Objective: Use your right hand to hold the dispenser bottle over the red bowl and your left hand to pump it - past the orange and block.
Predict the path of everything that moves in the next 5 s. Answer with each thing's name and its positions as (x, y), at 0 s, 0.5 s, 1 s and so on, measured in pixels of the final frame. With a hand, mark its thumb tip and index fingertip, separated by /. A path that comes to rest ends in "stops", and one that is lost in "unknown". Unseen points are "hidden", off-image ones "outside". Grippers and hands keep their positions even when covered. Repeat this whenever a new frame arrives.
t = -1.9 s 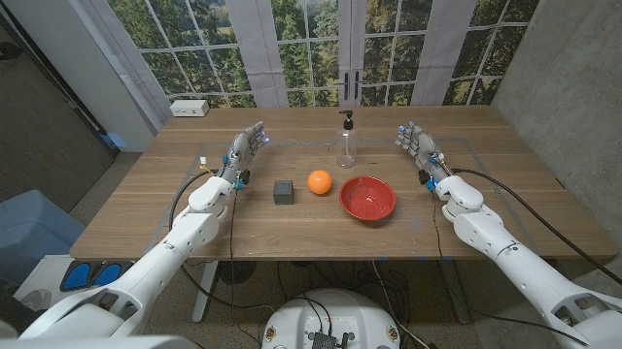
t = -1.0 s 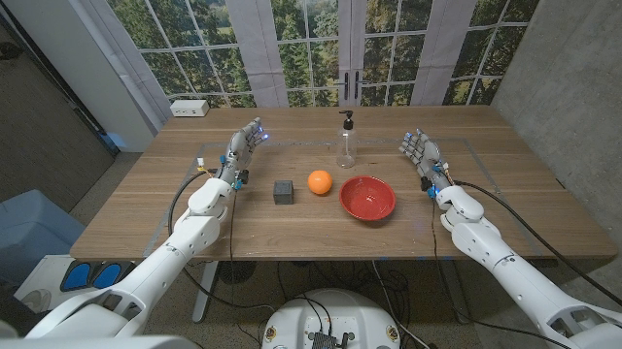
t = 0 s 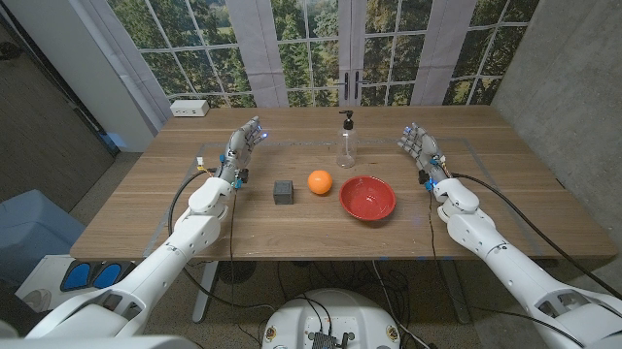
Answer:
right robot hand: (420, 130)/(413, 124) (412, 130)/(405, 123) (404, 131)/(396, 125) (395, 133)/(387, 126) (385, 134)/(378, 127) (379, 134)/(370, 127) (371, 135)/(363, 128) (363, 134)/(357, 129) (351, 133)/(352, 126) (342, 134)/(348, 125) (335, 136)/(344, 126)

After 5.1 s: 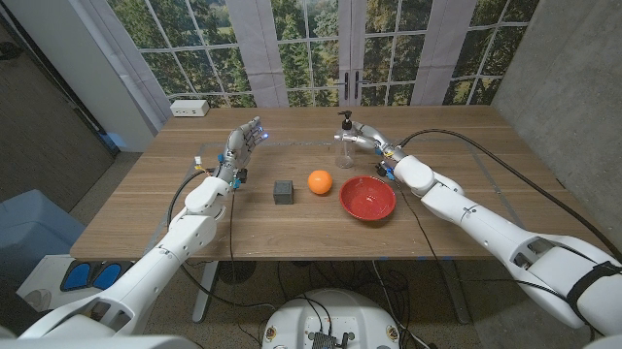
clear pump dispenser bottle: (346, 142) (345, 142) (342, 142) (343, 141) (346, 139) (349, 135) (354, 131) (361, 128) (370, 126) (378, 125) (385, 124)
right robot hand: (334, 137)/(343, 126) (332, 139)/(340, 128) (331, 141)/(337, 130) (332, 142)/(337, 129) (336, 140)/(340, 127) (338, 134)/(343, 123) (343, 128)/(347, 118) (348, 126)/(355, 117) (357, 124)/(364, 116) (365, 122)/(371, 114) (373, 121)/(380, 114)

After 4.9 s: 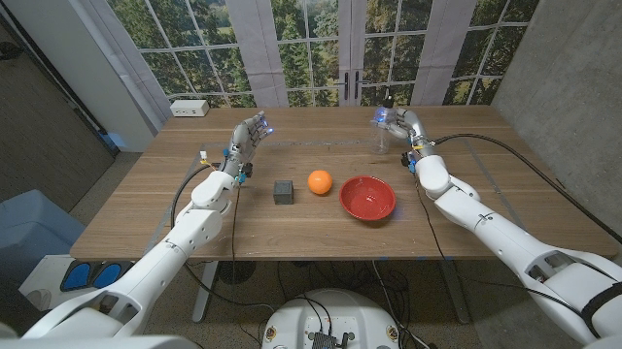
clear pump dispenser bottle: (384, 124) (392, 124) (398, 125) (399, 127) (401, 129) (406, 130) (410, 134) (414, 137) (419, 141) (424, 146) (427, 151)
left robot hand: (249, 121)/(262, 112) (250, 120)/(263, 111) (251, 119)/(265, 110) (250, 117)/(264, 108) (249, 116)/(264, 106) (249, 115)/(263, 104) (250, 113)/(264, 102) stops
right robot hand: (372, 121)/(379, 113) (380, 121)/(388, 114) (385, 121)/(394, 114) (388, 123)/(396, 116) (390, 126)/(398, 118) (395, 128)/(402, 120) (398, 132)/(406, 123) (402, 135)/(409, 126) (405, 140)/(414, 130) (409, 145)/(420, 136) (412, 152)/(423, 141)

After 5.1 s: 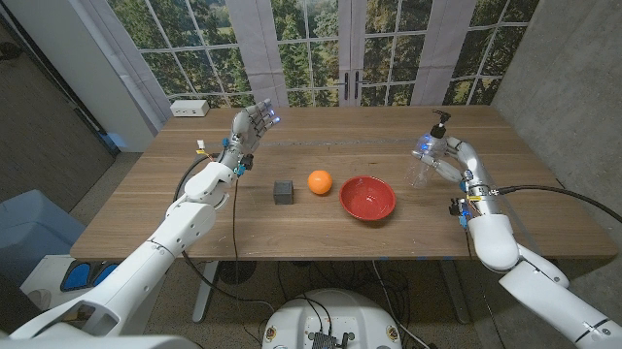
clear pump dispenser bottle: (428, 152) (430, 158) (425, 162) (416, 163) (408, 165) (403, 168) (400, 170) (398, 172) stops
left robot hand: (253, 111)/(268, 100) (251, 112)/(267, 101) (251, 112)/(268, 102) (251, 112)/(269, 102) (252, 113)/(271, 102) (253, 115)/(271, 103) (251, 119)/(271, 108) (250, 125)/(268, 113) (247, 131)/(265, 118) (248, 134)/(265, 121) (260, 128)/(276, 113)
right robot hand: (413, 153)/(424, 142) (415, 159)/(425, 147) (408, 163)/(419, 149) (397, 167)/(408, 150) (390, 171)/(400, 152) (385, 175)/(396, 154) (381, 178)/(393, 154) (379, 179)/(392, 155) stops

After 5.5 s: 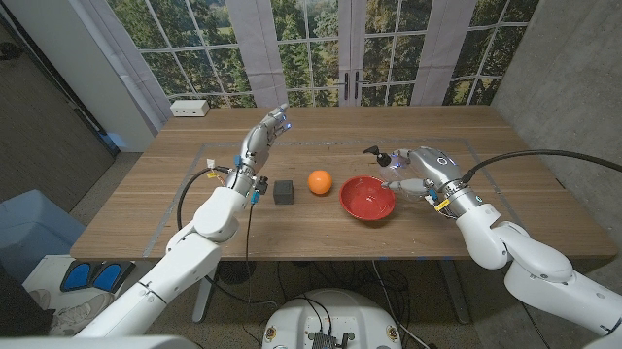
left robot hand: (271, 121)/(287, 105) (292, 113)/(303, 98) (312, 105)/(319, 91) (331, 103)/(335, 88) (348, 104)/(350, 88) (364, 108)/(366, 90) (378, 114)/(380, 94) (389, 119)/(392, 98) (398, 124)/(402, 101) (405, 130)/(411, 107) (411, 135)/(417, 111)

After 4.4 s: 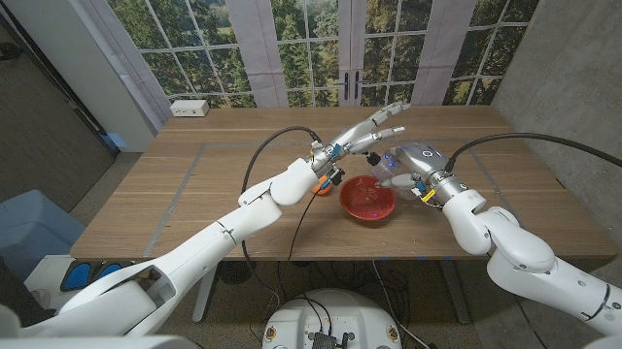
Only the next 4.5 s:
left robot hand: (404, 129)/(409, 106) (410, 135)/(416, 111) (414, 136)/(419, 112) (416, 136)/(422, 112) (418, 136)/(422, 111) (416, 135)/(421, 109) (415, 133)/(420, 106) (412, 129)/(416, 101) (412, 128)/(417, 101) (420, 134)/(426, 108)

